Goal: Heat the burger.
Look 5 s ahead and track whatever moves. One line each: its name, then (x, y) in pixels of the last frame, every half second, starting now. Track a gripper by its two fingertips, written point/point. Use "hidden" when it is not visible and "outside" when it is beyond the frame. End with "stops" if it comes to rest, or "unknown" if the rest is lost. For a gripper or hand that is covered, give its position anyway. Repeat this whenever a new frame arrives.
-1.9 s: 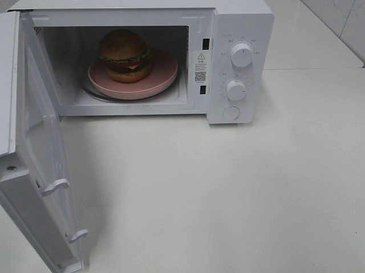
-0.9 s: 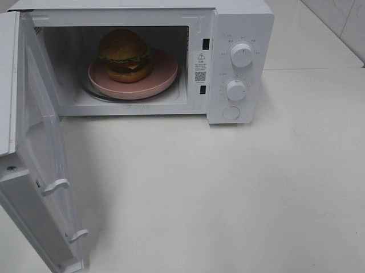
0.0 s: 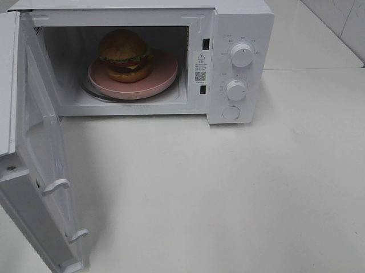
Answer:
white microwave door: (39, 142) (39, 142) (39, 142) (39, 142) (39, 142) (46, 139) (81, 121) (100, 106) (108, 92) (114, 77) (113, 71)
left gripper: outside outside outside outside outside outside (45, 107)/(47, 114) (76, 104)/(79, 111) (119, 87)/(123, 93) (153, 57)/(158, 60) (157, 38)/(163, 40)

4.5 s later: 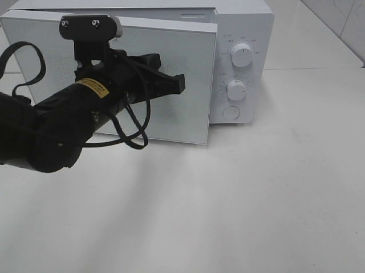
white microwave door: (114, 77) (113, 71) stops
left gripper: (153, 57)/(158, 60) (157, 38)/(163, 40) (167, 43)/(173, 44) (164, 62)/(171, 65) (141, 104)/(150, 108) outside outside outside outside outside outside

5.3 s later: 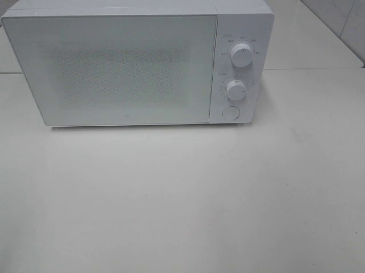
right gripper: outside outside outside outside outside outside outside outside (352, 74)/(364, 76) (332, 88)/(361, 89) (282, 114)/(329, 115)

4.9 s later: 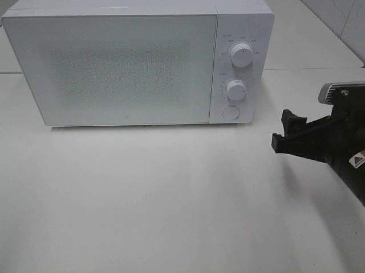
right gripper: (286, 115)/(332, 116) (260, 111)/(307, 112) (238, 107)/(283, 107) (225, 93)/(266, 93) (219, 85)/(257, 86) (216, 90)/(252, 90) (217, 90)/(252, 91) (224, 89)/(247, 90) (225, 88)/(246, 91) (229, 83)/(244, 96) (232, 81)/(237, 98)

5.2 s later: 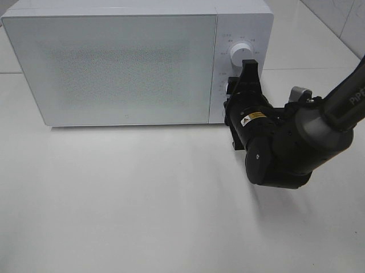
right gripper: (234, 81)/(234, 100) (234, 81)/(234, 100) (233, 80)/(234, 101) (230, 77)/(233, 106) (218, 87)/(232, 115) (211, 111)/(225, 135) (242, 115)/(253, 150) (301, 103)/(327, 146) outside outside outside

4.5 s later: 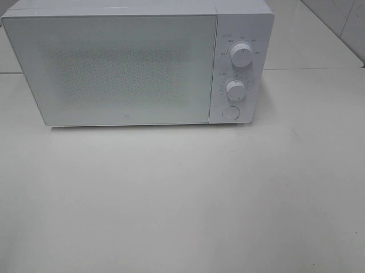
right gripper: outside outside outside outside outside outside (352, 61)/(364, 65) (322, 75)/(357, 79) (276, 94)/(323, 96) (238, 106)/(284, 106) (230, 120)/(267, 113)

